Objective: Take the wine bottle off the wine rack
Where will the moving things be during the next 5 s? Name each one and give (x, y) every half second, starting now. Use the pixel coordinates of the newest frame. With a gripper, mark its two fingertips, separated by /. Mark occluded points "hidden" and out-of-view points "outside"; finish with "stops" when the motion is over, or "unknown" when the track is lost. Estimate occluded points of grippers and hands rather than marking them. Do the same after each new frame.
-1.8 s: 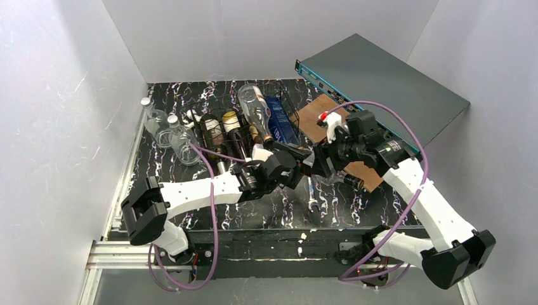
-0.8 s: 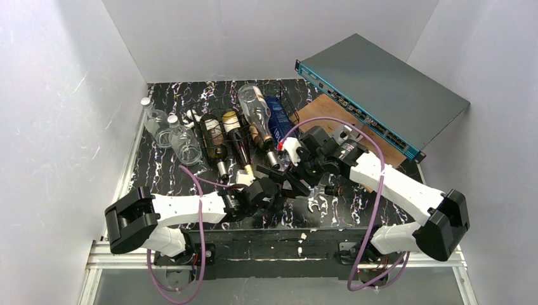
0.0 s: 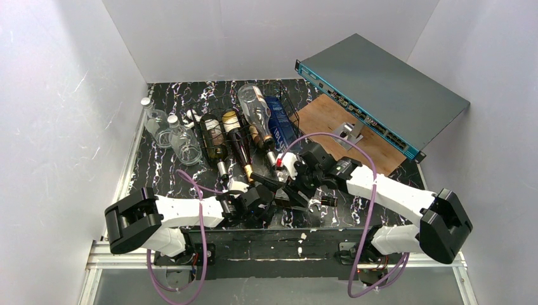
clear square bottle with dark cap: (289, 199) (287, 200) (285, 202) (284, 203) (284, 203) (283, 203) (281, 199) (279, 197) (277, 195) (275, 194) (266, 191)
left gripper: (275, 185)/(271, 217) (275, 186)/(271, 218) (274, 189)/(269, 219) (273, 191)/(268, 219) (272, 191)/(267, 219) (271, 191)/(265, 219) (270, 193)/(260, 219) (259, 191)/(263, 212) (263, 187)/(268, 212) (270, 184)/(274, 213) (264, 180)/(270, 208)
right gripper: (302, 206)/(306, 191) (303, 211)/(307, 195) (307, 212)/(309, 196) (310, 214)/(311, 197) (312, 216)/(313, 198) (314, 218)/(315, 198) (315, 220)/(315, 197) (313, 205)/(312, 186) (311, 200)/(309, 183) (309, 197)/(307, 182) (308, 196)/(306, 178)

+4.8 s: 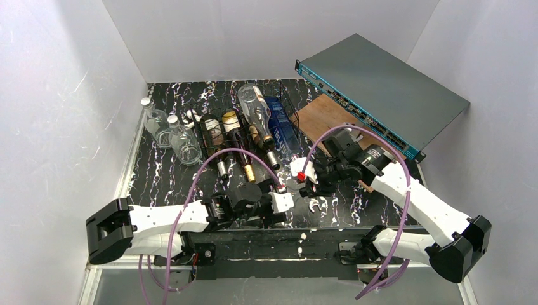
clear square bottle with dark cap: (274, 194) (256, 187) (238, 180) (207, 166) (175, 156) (164, 156) (160, 154) (159, 152) (158, 153) (158, 157) (157, 157)
left gripper: (273, 182)/(277, 214) (252, 177)/(262, 201) (230, 172)/(247, 188) (196, 162)/(220, 168) (161, 156)/(189, 152) (150, 156)/(177, 148) (146, 154)/(173, 144) (146, 152)/(172, 142) (144, 152)/(171, 142) (141, 153)/(171, 142) (144, 153)/(173, 151)
right gripper: (308, 196)/(306, 181) (309, 195)/(306, 174) (310, 194)/(306, 166) (310, 193)/(306, 165) (309, 192)/(307, 165) stops

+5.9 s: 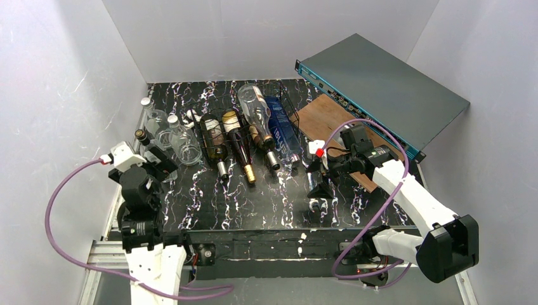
left gripper: (150, 152)/(176, 168) (178, 158)/(197, 178) (208, 158)/(218, 177) (223, 156)/(227, 173) stops
right gripper: (308, 195)/(306, 169) (312, 194)/(308, 168) (300, 181)/(296, 158) (280, 154)/(282, 140) (265, 132)/(276, 125) (258, 131)/(271, 126) (256, 131)/(270, 127) stops

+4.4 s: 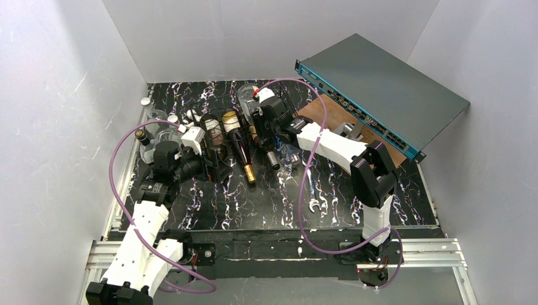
large clear round wine bottle: (252, 110) (253, 111) (255, 112) (255, 111) (253, 108) (255, 109) (258, 121) (262, 141) (268, 163) (275, 180) (279, 191)
left gripper: (223, 157)/(228, 174) (223, 157)/(228, 174) (223, 157)/(228, 174) (223, 157)/(229, 174) (223, 157)/(229, 174) (224, 157)/(230, 175) (228, 160)/(236, 177) (230, 163)/(238, 181) (230, 170)/(239, 188) (234, 180)/(243, 199) (242, 188)/(250, 210)
right gripper: (255, 134)/(266, 131) (258, 134)/(269, 130) (261, 135)/(272, 130) (263, 134)/(274, 129) (265, 130)/(276, 125) (268, 133)/(279, 126) (277, 145)/(286, 137) (287, 162)/(294, 151) (296, 181)/(302, 169) (304, 195)/(308, 182) (310, 203)/(313, 190)

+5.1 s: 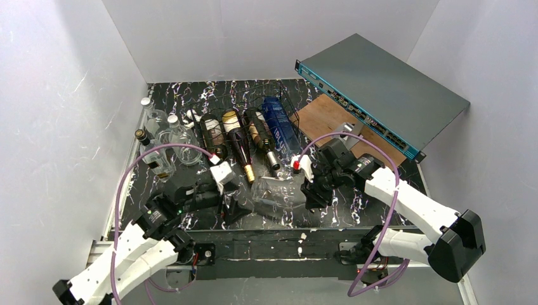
left gripper: (243, 189)/(250, 211) (261, 188)/(266, 215) (274, 186)/(278, 216) (282, 186)/(286, 216) (285, 185)/(290, 214) (278, 185)/(286, 213) (268, 185)/(280, 213) (265, 187)/(277, 214) (262, 188)/(274, 216) stops
right gripper: (311, 204)/(314, 190) (313, 205)/(315, 192) (314, 207)/(315, 193) (313, 207)/(315, 192) (313, 206)/(314, 189) (311, 206)/(311, 184) (310, 206)/(305, 179) (307, 202)/(302, 176) (305, 198)/(299, 174) (306, 195)/(301, 174) (313, 193)/(308, 178)

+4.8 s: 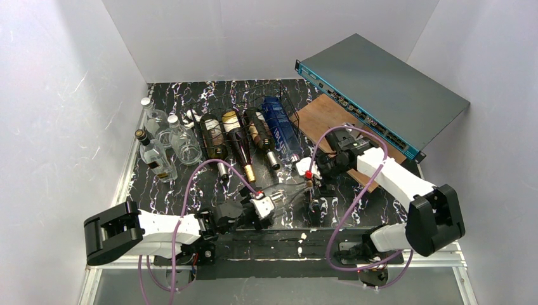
large clear round wine bottle: (279, 197) (279, 197) (278, 196) (276, 189) (276, 188) (277, 193) (271, 193) (265, 195) stops
left gripper: (261, 189)/(272, 217) (261, 189)/(272, 217) (256, 189)/(268, 216) (261, 184)/(275, 209) (260, 181)/(272, 205) (254, 180)/(262, 202) (241, 180)/(248, 200) (235, 180)/(243, 201) stops
right gripper: (314, 194)/(309, 178) (311, 191)/(306, 178) (309, 188)/(304, 176) (309, 177)/(303, 167) (304, 176)/(297, 166) (295, 184)/(288, 175) (282, 188)/(272, 181) (273, 195)/(262, 189) stops

